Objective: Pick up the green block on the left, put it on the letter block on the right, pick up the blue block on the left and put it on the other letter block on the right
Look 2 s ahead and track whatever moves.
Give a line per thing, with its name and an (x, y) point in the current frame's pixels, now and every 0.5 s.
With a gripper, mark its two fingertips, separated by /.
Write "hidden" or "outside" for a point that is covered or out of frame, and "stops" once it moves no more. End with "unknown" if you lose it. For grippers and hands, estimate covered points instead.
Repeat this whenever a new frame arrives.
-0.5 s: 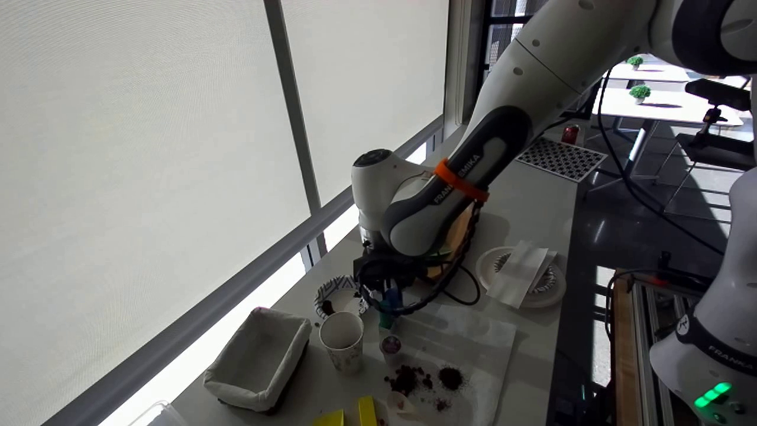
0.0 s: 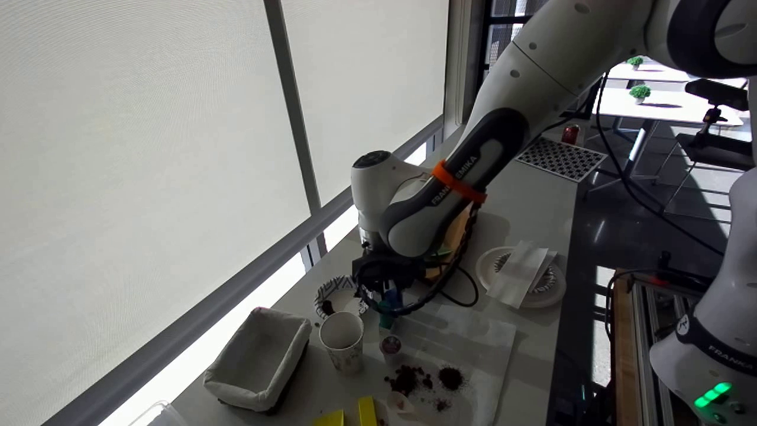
gripper: (399, 297)/(386, 299) (406, 290)/(375, 293) (406, 278)/(369, 282) (427, 263)/(392, 280) (430, 253)/(406, 281)

